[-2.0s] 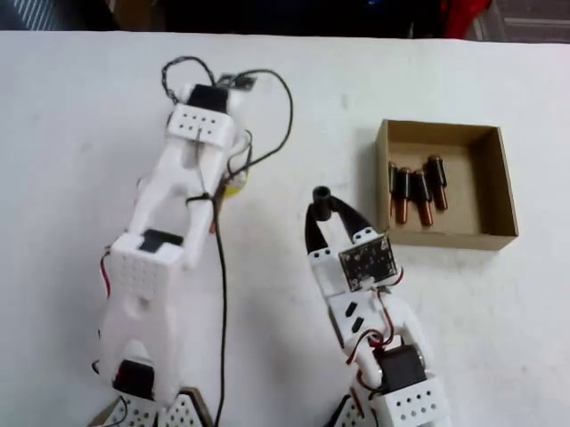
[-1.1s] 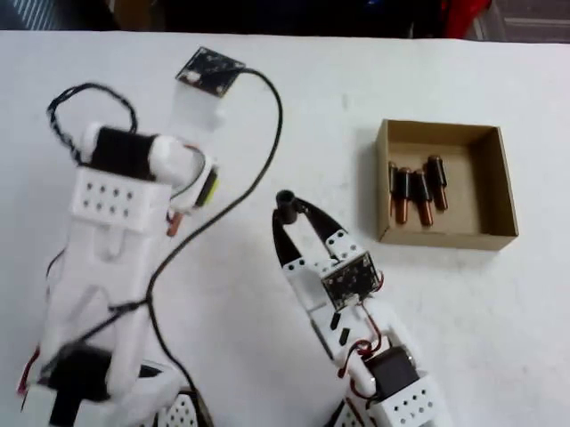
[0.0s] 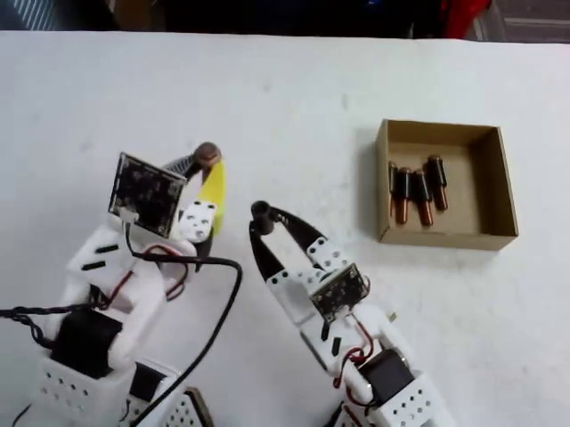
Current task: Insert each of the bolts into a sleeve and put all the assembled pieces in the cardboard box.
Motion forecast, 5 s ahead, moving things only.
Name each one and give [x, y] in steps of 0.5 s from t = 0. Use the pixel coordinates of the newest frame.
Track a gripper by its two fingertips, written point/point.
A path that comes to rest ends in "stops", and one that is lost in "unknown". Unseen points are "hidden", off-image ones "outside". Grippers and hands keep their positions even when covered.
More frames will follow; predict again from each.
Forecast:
black sleeve: [262, 217] [270, 213] [273, 212] [273, 212] [271, 213] [270, 213] [270, 213] [269, 213] [271, 214] [272, 214] [279, 211]
copper-coloured bolt: [209, 163] [252, 155] [265, 165] [265, 165] [264, 175] [267, 185] [270, 195] [269, 196] [273, 218] [273, 217] [280, 214]
left gripper: [198, 154]/[220, 160] [240, 144]/[266, 151] [253, 155]/[280, 163] [253, 155]/[279, 163] [252, 165]/[277, 173] [256, 176]/[280, 182] [259, 186]/[283, 192] [258, 187]/[281, 193] [262, 182]/[300, 201] [214, 148]/[256, 158] [175, 161]/[202, 168]
right gripper: [251, 222]/[271, 208] [259, 219]/[279, 205] [262, 216]/[281, 201] [262, 216]/[281, 201] [260, 217]/[279, 202] [260, 217]/[279, 202] [260, 217]/[279, 203] [259, 217]/[278, 203] [260, 217]/[279, 203] [259, 216]/[278, 202] [267, 212]/[286, 199]

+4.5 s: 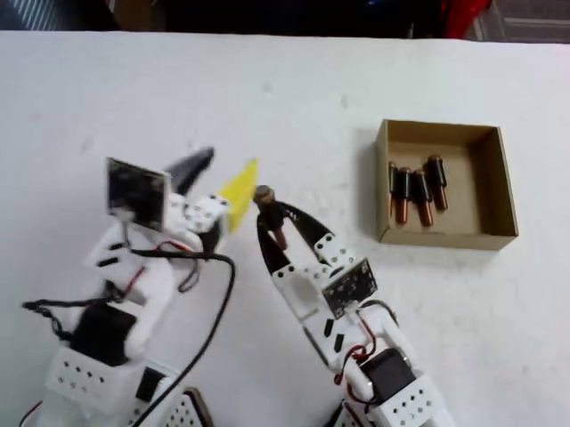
black sleeve: [272, 214] [279, 211] [287, 208] [290, 206] [307, 199] [381, 188] [407, 184] [422, 158] [456, 148] hidden hidden
copper-coloured bolt: [273, 217] [280, 214] [288, 211] [291, 210] [308, 203] [380, 193] [406, 189] [422, 164] [456, 153] hidden hidden
left gripper: [214, 148]/[256, 158] [175, 161]/[202, 168] [136, 174]/[147, 177] [124, 185]/[129, 186] [152, 218]/[159, 218] [160, 242]/[167, 243] [160, 275]/[167, 276] [161, 296]/[167, 298] stops
right gripper: [259, 216]/[278, 202] [267, 212]/[286, 199] [275, 209]/[295, 197] [278, 207]/[298, 196] [295, 199]/[316, 189] [370, 183]/[393, 181] [395, 177]/[421, 175] [411, 156]/[434, 154] [446, 149]/[467, 150] [439, 163]/[459, 162] [442, 169]/[460, 169]

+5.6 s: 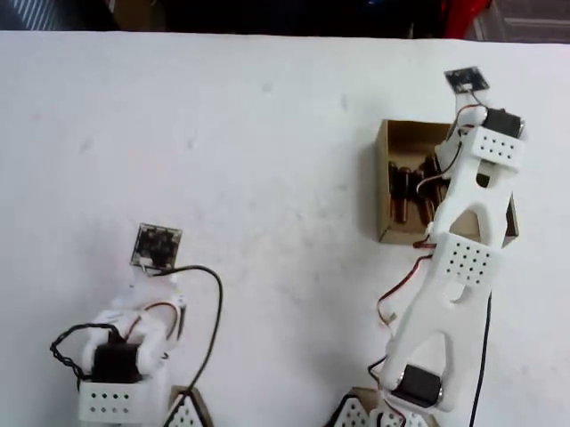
right gripper: [437, 169]/[460, 165] [444, 137]/[468, 133] [488, 71]/[516, 67] [477, 83]/[499, 79] [466, 94]/[483, 91] [452, 112]/[464, 111] [425, 159]/[436, 157] [399, 205]/[407, 203] [381, 233]/[388, 231] [368, 249]/[375, 246] [366, 263]/[372, 261]

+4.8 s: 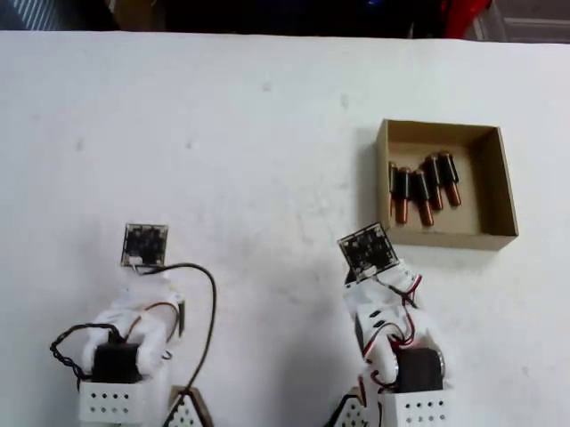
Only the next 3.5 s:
right gripper: [361, 258]/[367, 255] [373, 271]/[379, 270] [373, 290]/[379, 288] [378, 291]/[384, 291] stops

